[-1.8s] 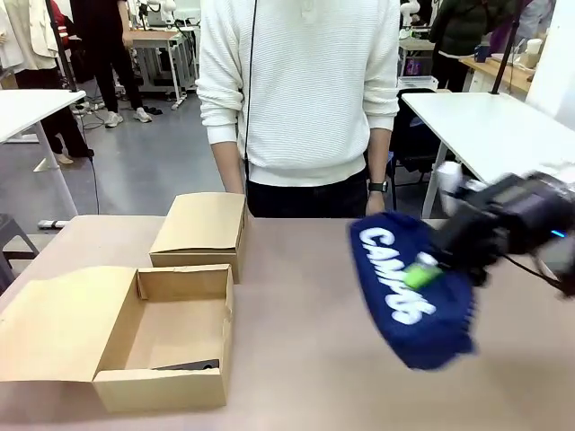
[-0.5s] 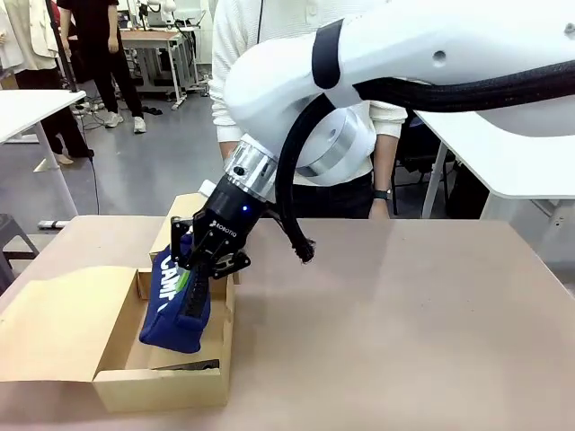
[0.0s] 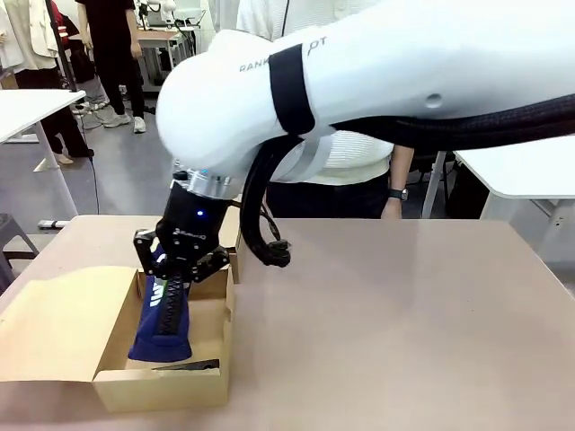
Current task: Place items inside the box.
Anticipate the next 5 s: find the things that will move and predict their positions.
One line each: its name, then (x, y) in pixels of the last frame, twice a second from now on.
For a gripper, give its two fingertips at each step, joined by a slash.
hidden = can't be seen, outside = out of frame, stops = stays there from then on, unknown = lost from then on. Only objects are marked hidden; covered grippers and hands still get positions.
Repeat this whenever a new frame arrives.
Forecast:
blue zippered pencil case: (164, 304) (172, 312) (179, 323) stops
robot's right gripper: (170, 302)/(166, 301) (175, 306)/(171, 305) (180, 320)/(177, 320) (180, 330)/(176, 329) (204, 330)/(156, 325) (200, 329)/(153, 323) (213, 308)/(160, 299) (269, 297)/(218, 277) (257, 287)/(207, 267) (392, 243)/(372, 192) (492, 251)/(509, 199)

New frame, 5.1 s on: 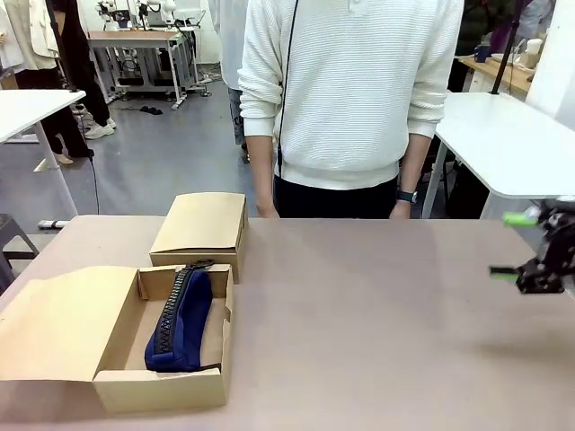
robot's left gripper: outside outside outside outside outside outside outside outside outside/(10, 310) (26, 345)/(41, 304) (31, 309)/(45, 268)

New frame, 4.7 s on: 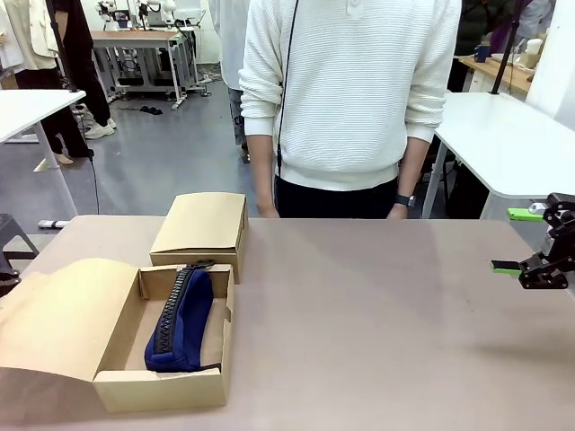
cardboard box with hinged lid: (122, 332) (134, 327) (147, 323) (159, 320) (168, 328) (167, 335) (166, 337) (167, 334) (168, 332) stops
robot's left gripper: (31, 333)/(46, 293) (29, 297)/(42, 256) (57, 278)/(74, 234) (132, 266)/(143, 225) (196, 299)/(211, 257) (237, 309)/(249, 265) (243, 316)/(254, 273) (200, 309)/(213, 270) (163, 316)/(181, 276) (154, 315)/(174, 275) (84, 283)/(114, 246)

